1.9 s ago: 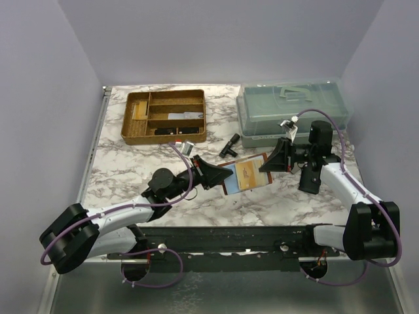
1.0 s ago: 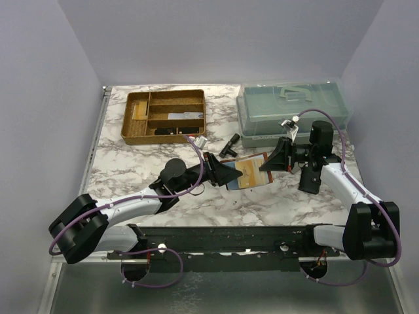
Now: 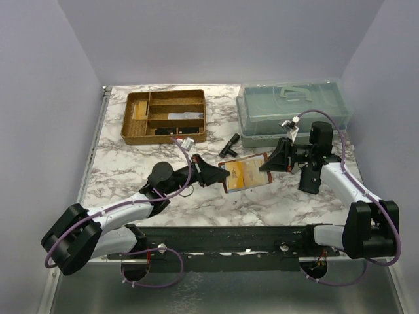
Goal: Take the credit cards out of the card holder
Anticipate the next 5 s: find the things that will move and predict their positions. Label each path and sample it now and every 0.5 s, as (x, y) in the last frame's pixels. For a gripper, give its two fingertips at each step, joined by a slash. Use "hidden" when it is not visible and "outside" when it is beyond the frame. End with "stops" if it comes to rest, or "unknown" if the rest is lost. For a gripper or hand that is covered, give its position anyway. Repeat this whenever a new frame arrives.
brown leather card holder: (245, 173) (249, 171) (249, 171) (249, 172) (249, 172) (249, 172) (249, 172) (250, 170) (251, 163) (255, 158) (259, 167)
gold credit card: (234, 175) (223, 170) (195, 150) (167, 129) (138, 109) (138, 113) (138, 117) stops
robot's left gripper: (229, 171)/(229, 171) (218, 168)/(218, 168) (208, 158)/(208, 158) (169, 125)/(169, 125) (133, 105)/(133, 105) (135, 109)/(135, 109) (123, 108)/(133, 104) (152, 115)/(160, 106) (229, 160)/(239, 163) (211, 172)/(221, 173) (210, 178)/(218, 177)
robot's right gripper: (260, 167)/(260, 167) (262, 166)/(262, 165) (264, 165)/(264, 164) (265, 167)/(265, 166) (265, 167)/(265, 167) (265, 167)/(265, 167) (265, 167)/(265, 167) (265, 165)/(265, 165) (267, 160)/(267, 160) (264, 158)/(264, 157) (267, 162)/(268, 161)

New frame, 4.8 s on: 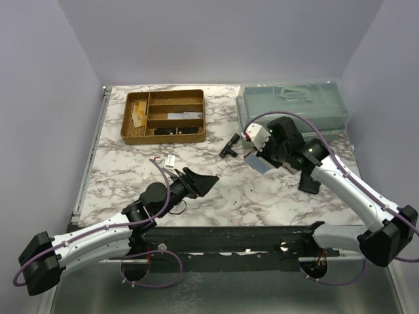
brown leather card holder: (262, 161) (254, 179) (253, 177) (253, 177) (253, 178) (253, 177) (253, 176) (250, 173) (249, 168) (242, 168) (240, 169)
gold card with black stripe: hidden hidden hidden hidden hidden hidden hidden (243, 177) (240, 172) (231, 173) (230, 175)
robot's left gripper: (209, 177)/(217, 177) (209, 180)/(218, 179) (216, 183)/(225, 181) (237, 177)/(246, 172) (241, 175)/(250, 168) (240, 176)/(247, 169) (236, 177)/(244, 171) (229, 184)/(236, 180) (215, 186)/(226, 187) (217, 181)/(225, 189) (219, 180)/(224, 187)
robot's right gripper: (268, 156)/(268, 155) (259, 174)/(260, 173) (262, 169)/(262, 168) (257, 171)/(257, 170) (256, 172)/(256, 172) (256, 171)/(256, 171) (258, 170)/(258, 170) (256, 169)/(257, 168) (258, 163)/(259, 162) (253, 161)/(253, 161) (254, 162)/(254, 161)

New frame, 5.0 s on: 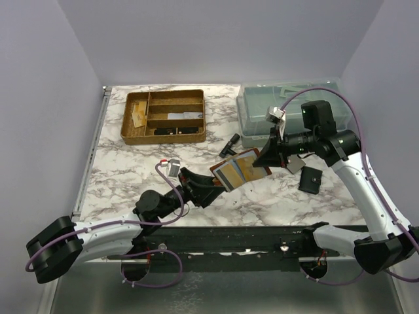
brown leather card holder: (240, 169) (241, 169) (247, 164) (246, 169) (247, 171) (247, 170) (247, 170) (247, 169) (247, 167) stops
gold card with black stripe: (230, 175) (230, 175) (237, 168) (236, 173) (236, 176) (236, 175) (236, 174) (239, 173) (241, 172) (242, 171) (238, 168)
robot's left gripper: (220, 179)/(225, 187) (216, 181)/(219, 187) (210, 178)/(214, 189) (211, 171)/(214, 185) (218, 169)/(222, 177) (220, 169)/(223, 174) (217, 170)/(219, 175) (223, 169)/(226, 174) (228, 170)/(229, 171) (230, 168)/(232, 174) (221, 168)/(225, 172)
robot's right gripper: (254, 162)/(254, 161) (255, 161)/(255, 161) (262, 156)/(262, 156) (262, 161)/(262, 161) (263, 164)/(263, 163) (263, 163)/(263, 163) (263, 163)/(263, 163) (263, 163)/(263, 162) (263, 162)/(262, 162) (262, 160)/(262, 160) (262, 158)/(262, 158)

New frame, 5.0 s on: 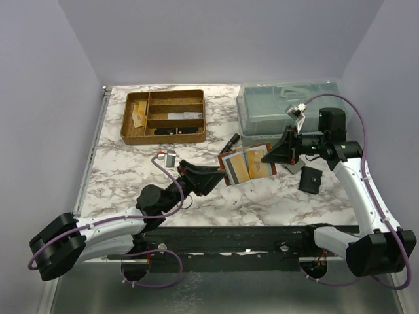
brown leather card holder: (247, 164) (247, 164) (246, 165) (245, 167) (245, 169) (251, 167) (253, 167) (251, 165) (249, 164) (250, 163) (256, 162)
gold card with black stripe: (238, 168) (238, 168) (237, 169) (237, 170) (236, 173) (244, 169) (246, 169) (244, 168) (241, 167) (241, 166) (247, 165)
robot's left gripper: (221, 168)/(225, 172) (220, 167)/(225, 172) (223, 167)/(230, 174) (232, 170)/(233, 170) (234, 173)/(234, 173) (242, 170)/(242, 170) (245, 170)/(245, 170) (248, 167)/(248, 167) (245, 167)/(245, 167) (237, 167)/(238, 167) (247, 164)/(247, 164)
robot's right gripper: (262, 158)/(262, 158) (262, 158)/(262, 157) (261, 159)/(261, 159) (261, 159)/(261, 157) (262, 162)/(262, 149) (253, 170)/(253, 163) (251, 167)/(252, 162) (251, 164)/(251, 163) (252, 165)/(252, 165) (257, 162)/(257, 162) (258, 163)/(256, 161)

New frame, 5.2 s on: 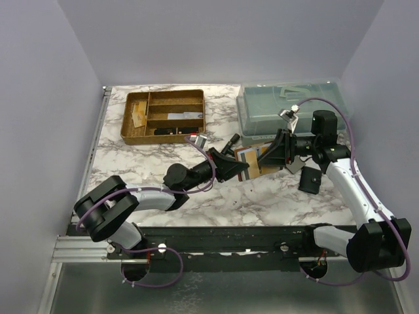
brown leather card holder: (258, 162) (259, 162) (261, 162) (256, 167) (257, 168) (255, 168) (250, 169) (247, 169) (247, 169) (243, 168) (231, 170)
robot's left gripper: (248, 164)/(249, 164) (250, 164)/(250, 164) (252, 162)/(252, 162) (234, 160)/(236, 167) (238, 164)/(243, 169) (245, 166)/(245, 166) (235, 167)/(236, 168) (233, 168)/(233, 168) (235, 169)/(235, 169) (232, 166)/(232, 166) (223, 169)/(223, 169)

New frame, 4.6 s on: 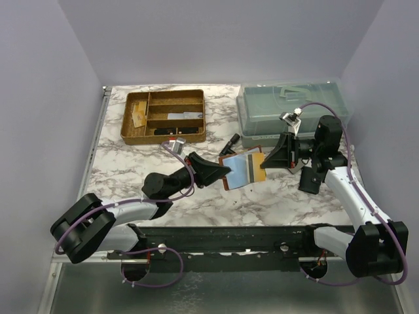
brown leather card holder: (242, 168) (229, 170) (215, 172) (209, 178) (213, 189) stops
gold card with black stripe: (257, 167) (255, 159) (253, 151) (248, 146) (241, 146) (242, 151) (242, 156) (240, 159) (241, 160) (243, 160) (236, 160)
robot's left gripper: (230, 166)/(230, 166) (221, 170)/(221, 170) (206, 163)/(206, 163) (204, 183)/(204, 183) (203, 184)/(203, 184) (200, 185)/(200, 185) (186, 179)/(193, 174) (188, 160)/(198, 157) (221, 165)/(229, 164) (237, 161)/(239, 161) (233, 162)/(233, 162)
robot's right gripper: (261, 165)/(261, 165) (264, 165)/(264, 165) (265, 151)/(265, 151) (251, 143)/(251, 143) (245, 143)/(245, 143) (246, 150)/(246, 150) (246, 153)/(246, 153) (245, 159)/(245, 159) (246, 157)/(246, 157) (246, 158)/(246, 158) (254, 163)/(252, 154)

